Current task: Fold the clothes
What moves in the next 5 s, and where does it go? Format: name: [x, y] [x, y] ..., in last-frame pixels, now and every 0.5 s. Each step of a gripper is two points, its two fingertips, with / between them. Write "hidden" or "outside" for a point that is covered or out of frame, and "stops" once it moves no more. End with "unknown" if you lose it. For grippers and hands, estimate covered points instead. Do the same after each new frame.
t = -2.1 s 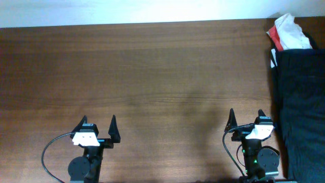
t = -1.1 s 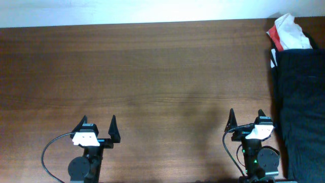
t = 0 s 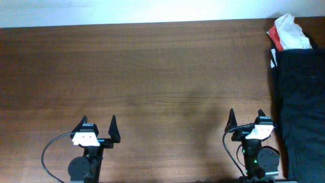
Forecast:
robot's right gripper: [232, 109]/[259, 110] [232, 108]/[259, 108] [224, 109]/[241, 106] [237, 107]/[256, 101] [271, 68]/[304, 80] [284, 51]/[316, 54] [271, 56]/[298, 57] [267, 71]/[291, 72] [278, 71]/[291, 72] [280, 73]/[288, 74] [288, 68]/[288, 68]

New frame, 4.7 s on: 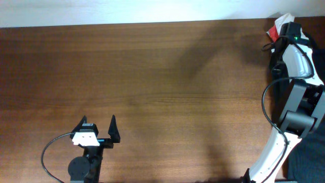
black shorts: [303, 114] [304, 112] [271, 105] [208, 99] [191, 99] [187, 99] stops
robot's left gripper: [86, 116]/[113, 116] [86, 116]/[113, 116] [86, 116]/[113, 116] [86, 116]/[113, 116] [86, 116]/[113, 116] [83, 108]/[112, 111] [82, 59]/[113, 65] [94, 73]/[119, 73] [102, 87]/[122, 83] [115, 86]/[115, 86] [115, 86]/[115, 86]
robot's right gripper: [286, 69]/[286, 70] [298, 59]/[298, 59] [241, 40]/[241, 40] [132, 67]/[132, 67] [187, 55]/[211, 56] [220, 64]/[245, 72] [243, 67]/[274, 78] [248, 73]/[280, 85] [245, 73]/[277, 85] [242, 76]/[273, 88] [214, 134]/[241, 141]

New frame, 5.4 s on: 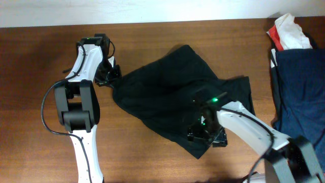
black shorts: [187, 99] [186, 94] [182, 81] [153, 73] [153, 73] [151, 83] [143, 89] [136, 91] stops
robot's left gripper: [115, 86]/[115, 86] [115, 86]/[115, 86] [109, 62]/[109, 62] [61, 38]/[61, 38] [76, 31]/[76, 31] [83, 49]/[83, 49] [72, 62]/[72, 62] [67, 70]/[67, 70] [63, 72]/[64, 72] stops
robot's right gripper: [191, 143]/[213, 146] [193, 145]/[207, 147] [221, 101]/[222, 101] [270, 57]/[271, 57] [223, 27]/[224, 27] [197, 54]/[197, 54] [186, 97]/[187, 97] [215, 77]/[220, 77] [182, 77]/[199, 77] [175, 83]/[185, 82] [181, 85]/[182, 85]

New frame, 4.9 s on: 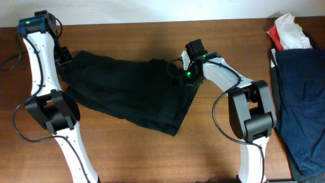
black shorts: [134, 93] [136, 93] [133, 93] [133, 93] [134, 94] [140, 99] [145, 104] [147, 105] [154, 106] [164, 108] [164, 108]
robot's left gripper: [62, 72]/[63, 72] [63, 71]/[64, 71] [55, 75]/[70, 70] [53, 76]/[71, 70] [53, 76]/[71, 69] [53, 76]/[71, 69] [53, 76]/[71, 69] [100, 64]/[100, 64] [91, 81]/[91, 81] [95, 65]/[95, 65] [116, 70]/[116, 70]
robot's right gripper: [178, 83]/[182, 83] [200, 76]/[202, 76] [188, 94]/[211, 94] [168, 121]/[184, 117] [168, 119]/[168, 119] [184, 134]/[184, 134] [189, 140]/[192, 139] [181, 98]/[181, 98] [185, 118]/[185, 118] [212, 85]/[212, 85] [192, 102]/[192, 102]

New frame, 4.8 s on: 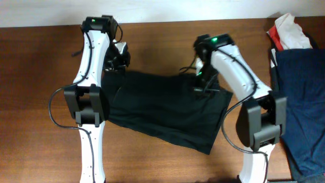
black shorts: [164, 108] [164, 108] [164, 108] [163, 109] [165, 112] [161, 112] [146, 109] [134, 107] [135, 107] [141, 109] [145, 111]
robot's left gripper: [126, 75]/[126, 75] [106, 79]/[108, 79] [116, 107]/[116, 107] [108, 113]/[108, 113] [112, 74]/[112, 74] [120, 90]/[120, 90] [69, 101]/[81, 95] [64, 104]/[84, 94] [64, 105]/[84, 94] [64, 107]/[85, 96] [61, 106]/[83, 95]
robot's right gripper: [196, 100]/[196, 100] [194, 103]/[194, 103] [197, 105]/[197, 105] [195, 135]/[195, 135] [218, 121]/[218, 121] [211, 106]/[212, 107] [190, 105]/[206, 107] [174, 127]/[186, 127] [172, 127]/[183, 128] [193, 123]/[193, 123] [201, 133]/[217, 134]

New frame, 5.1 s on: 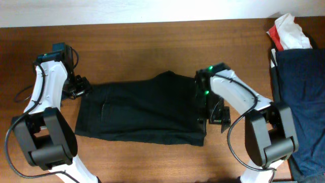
black shorts: [145, 111] [145, 111] [148, 111] [151, 112] [150, 113] [149, 110] [150, 108] [157, 109] [159, 109] stops
robot's left gripper: [63, 104]/[86, 94] [108, 113]/[108, 113] [79, 123]/[80, 123] [78, 107]/[96, 98] [93, 109]/[93, 109] [73, 79]/[73, 79] [144, 78]/[144, 78] [167, 94]/[184, 97] [148, 95]/[148, 95] [140, 113]/[140, 113] [133, 81]/[133, 81]
robot's right gripper: [205, 132]/[221, 133] [184, 119]/[185, 119] [208, 124]/[209, 124] [205, 95]/[230, 99] [205, 95]/[229, 98] [203, 95]/[227, 99] [202, 97]/[226, 100] [219, 91]/[242, 101] [202, 83]/[202, 83] [187, 96]/[187, 96] [175, 109]/[175, 109]

